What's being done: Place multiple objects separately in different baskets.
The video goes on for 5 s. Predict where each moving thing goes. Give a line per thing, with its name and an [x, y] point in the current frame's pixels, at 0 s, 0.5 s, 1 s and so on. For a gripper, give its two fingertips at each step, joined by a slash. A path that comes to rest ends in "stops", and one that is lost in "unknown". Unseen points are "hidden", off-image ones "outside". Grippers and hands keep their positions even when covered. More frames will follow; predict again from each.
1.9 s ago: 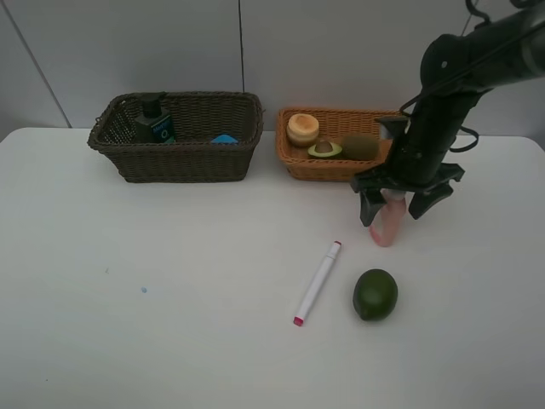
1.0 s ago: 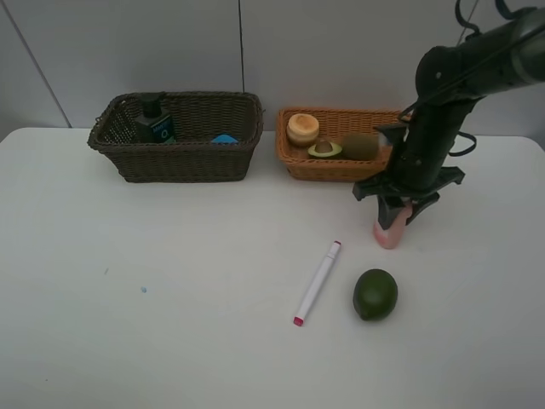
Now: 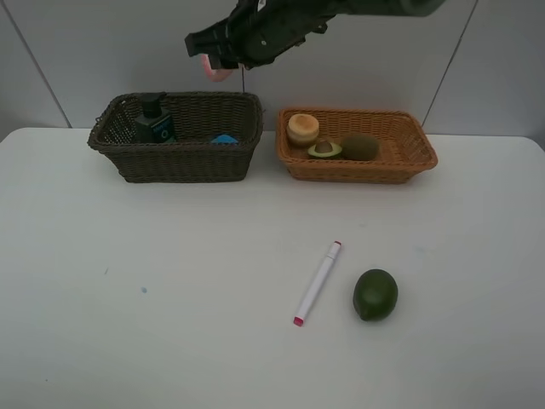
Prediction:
pink bottle with white cap: [221, 62] [212, 113] [227, 128] [237, 138] stops
dark green lime: [375, 295] [375, 295] [375, 295] [375, 295] [375, 295] [375, 295] [375, 295] [377, 292] [379, 289] [381, 286] [386, 225]
black robot gripper: [214, 68]/[232, 68] [203, 117]/[225, 121] [236, 143]/[275, 136] [276, 190]/[326, 172] [337, 275]/[385, 244] [346, 281]/[412, 269] [347, 282]/[411, 286] [349, 288]/[407, 293] [351, 296]/[403, 298] [353, 304]/[399, 302] [361, 231]/[407, 227]

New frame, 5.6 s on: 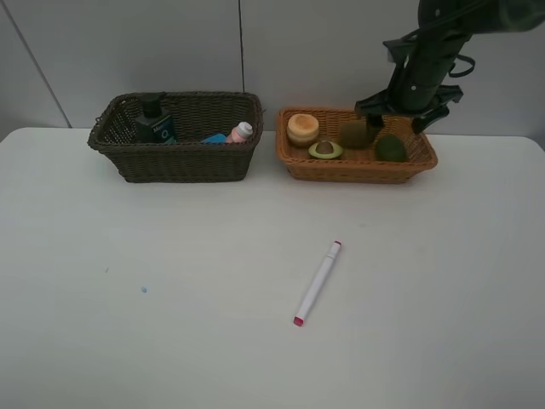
white marker with pink ends: [318, 283] [318, 283] [318, 283] [318, 283] [318, 283] [318, 283] [317, 283] [302, 234] [274, 138] [226, 89] [241, 77]
black robot gripper: [371, 140]/[417, 133] [371, 131]/[423, 135] [356, 170]/[417, 180] [332, 212]/[393, 220] [308, 255]/[368, 261] [285, 297]/[343, 301] [299, 300]/[332, 300] [296, 253]/[311, 250] [272, 162]/[284, 157] [225, 112]/[238, 108] [238, 94]/[253, 92]

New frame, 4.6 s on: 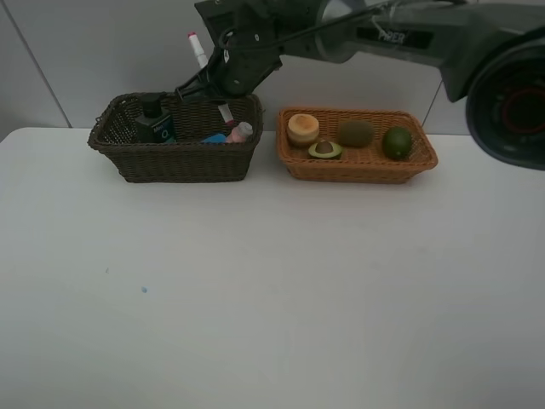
white marker with pink ends: [211, 80] [236, 89] [227, 114] stops
black robot gripper: [210, 101]/[223, 99] [234, 96]/[254, 94] [258, 92]/[297, 89] [365, 94]/[418, 95] [484, 133]/[533, 144] [537, 176]/[543, 187] outside outside outside outside outside

